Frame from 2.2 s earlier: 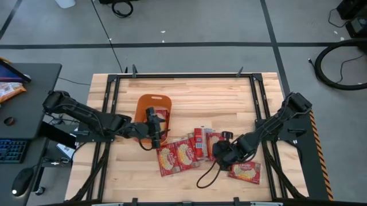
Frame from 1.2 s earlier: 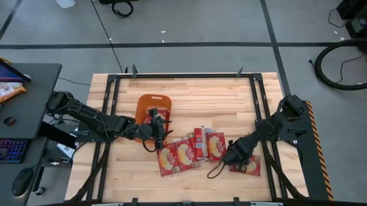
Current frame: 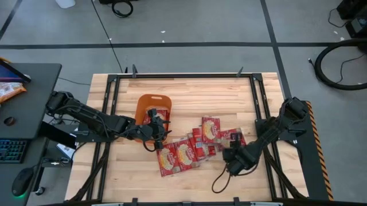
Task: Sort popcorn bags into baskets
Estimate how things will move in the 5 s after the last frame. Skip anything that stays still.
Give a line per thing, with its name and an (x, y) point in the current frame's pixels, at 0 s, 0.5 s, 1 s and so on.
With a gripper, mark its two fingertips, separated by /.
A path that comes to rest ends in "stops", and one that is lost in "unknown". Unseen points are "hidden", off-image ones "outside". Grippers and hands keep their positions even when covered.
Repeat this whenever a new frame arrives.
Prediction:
red popcorn bag: (231, 140) (232, 140) (227, 142) (208, 143) (193, 142) (188, 136) (174, 126) (157, 120) stops
red popcorn bag: (212, 130) (213, 129) (215, 126) stops
robot's left gripper: (170, 122)/(172, 130) (170, 122)/(172, 130) (176, 129)/(176, 137) (186, 135)/(185, 147) (190, 135)/(189, 146) (188, 138)/(188, 140) (169, 121)/(169, 123) (153, 109)/(153, 111) (152, 115)/(153, 123) (166, 122)/(166, 132) (167, 122)/(168, 132)
robot's right gripper: (231, 151)/(231, 146) (231, 148)/(231, 145) (233, 148)/(233, 148) (213, 145)/(213, 145) (199, 145)/(199, 144) (197, 143)/(197, 140) (206, 137)/(208, 131) (207, 136)/(209, 130) (207, 137)/(209, 130) (209, 139)/(210, 133) (218, 140)/(219, 134)

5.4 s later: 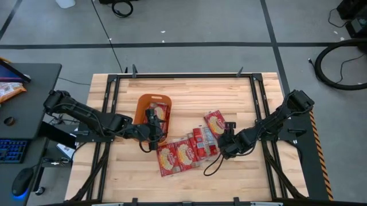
red popcorn bag: (217, 125) (211, 128) (205, 132) (200, 134) (194, 136) (186, 137) (174, 130) (168, 122) (163, 114) (161, 111) (159, 114)
robot's left gripper: (167, 122)/(168, 132) (167, 122)/(168, 132) (175, 131)/(173, 142) (187, 133)/(185, 143) (188, 136)/(187, 140) (183, 137)/(183, 138) (169, 128)/(169, 128) (162, 122)/(162, 123) (159, 112)/(159, 113) (158, 108)/(158, 109) (158, 110)/(158, 116)
robot's right gripper: (223, 141)/(223, 134) (223, 138)/(223, 137) (210, 140)/(210, 140) (200, 143)/(200, 143) (194, 143)/(194, 143) (193, 147)/(193, 145) (200, 144)/(200, 141) stops

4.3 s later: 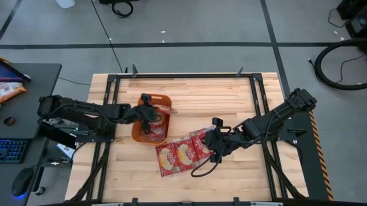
red popcorn bag: (162, 109) (161, 113) (158, 116) stops
red and white popcorn bag: (212, 141) (212, 141) (212, 141) (212, 141) (212, 141) (212, 141) (213, 141) (213, 140) (213, 140) (212, 142) (199, 142)
robot's left gripper: (158, 108)/(158, 108) (157, 108)/(157, 112) (159, 112)/(159, 119) (165, 121)/(165, 128) (171, 121)/(172, 128) (172, 120)/(172, 127) (173, 117)/(173, 123) (173, 117)/(173, 123) (172, 117)/(173, 124) (180, 129)/(178, 136) (187, 134)/(184, 145)
robot's right gripper: (201, 143)/(202, 140) (201, 143)/(202, 140) (201, 142)/(201, 138) (207, 151)/(208, 148) (214, 151)/(215, 146) (221, 161)/(221, 155) (222, 159)/(221, 152) (220, 158)/(219, 149) (219, 155)/(219, 149) (219, 152)/(219, 151) (211, 142)/(211, 142)

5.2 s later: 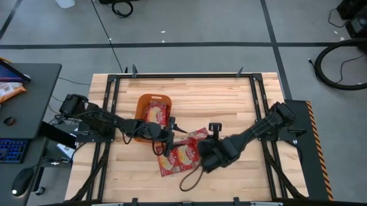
red and white popcorn bag: (192, 142) (189, 136) (185, 135) (177, 129) (164, 118) (158, 111) (157, 110) (157, 112) (157, 113) (154, 113) (151, 113)
robot's left gripper: (187, 134)/(185, 145) (188, 129)/(188, 140) (186, 133)/(186, 137) (176, 133)/(176, 134) (162, 121)/(163, 122) (157, 113)/(158, 114) (154, 111)/(157, 114) (152, 105)/(155, 109) (163, 113)/(166, 119) (161, 107)/(164, 112) (157, 102)/(160, 106)
robot's right gripper: (206, 139)/(206, 138) (196, 135)/(196, 134) (191, 133)/(191, 132) (194, 131)/(194, 125) (206, 123)/(209, 114) (206, 124)/(208, 115) (206, 125)/(208, 116) (206, 126)/(208, 117) (204, 130)/(206, 121) stops

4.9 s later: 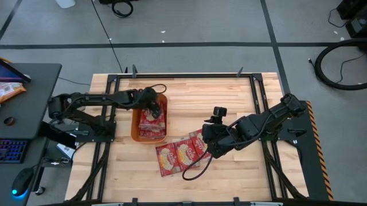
red popcorn bag: (202, 144) (202, 144) (202, 144) (202, 144) (202, 144) (203, 143) (203, 142) (203, 142) (203, 143) (196, 141) (192, 138)
robot's left gripper: (155, 102)/(159, 106) (163, 111)/(165, 117) (160, 120)/(162, 127) (161, 121)/(163, 128) (161, 114)/(164, 122) (161, 110)/(164, 117) (161, 111)/(164, 118) (161, 111)/(164, 118) (167, 122)/(168, 130) (179, 129)/(179, 137) (190, 129)/(190, 139)
robot's right gripper: (204, 130)/(205, 121) (204, 133)/(206, 124) (199, 144)/(200, 136) (198, 151)/(199, 144) (201, 165)/(200, 158) (205, 166)/(204, 158) (204, 163)/(202, 156) (203, 159)/(202, 155) (201, 156)/(201, 156) (197, 142)/(197, 142) (195, 137)/(195, 137)

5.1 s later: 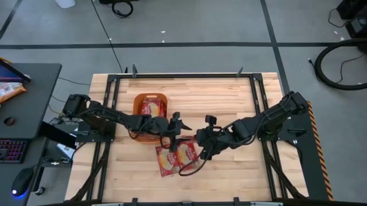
red popcorn bag: (192, 137) (190, 134) (187, 131) (175, 120) (166, 113) (159, 108) (153, 104) (153, 109) (154, 114) stops
robot's left gripper: (192, 130)/(191, 140) (193, 133)/(193, 134) (188, 131)/(188, 132) (177, 121)/(177, 122) (160, 107)/(160, 108) (153, 100)/(153, 101) (152, 104)/(152, 106) (152, 109)/(152, 114) (154, 116)/(152, 121) (154, 120)/(153, 126) (155, 115)/(155, 121)
robot's right gripper: (195, 137)/(195, 137) (193, 133)/(193, 133) (196, 131)/(197, 127) (207, 133)/(208, 128) (207, 133)/(208, 129) (207, 133)/(208, 129) (207, 133)/(208, 129) (207, 134)/(208, 130) (203, 143)/(203, 138) (195, 150)/(195, 146) (187, 165)/(186, 161)

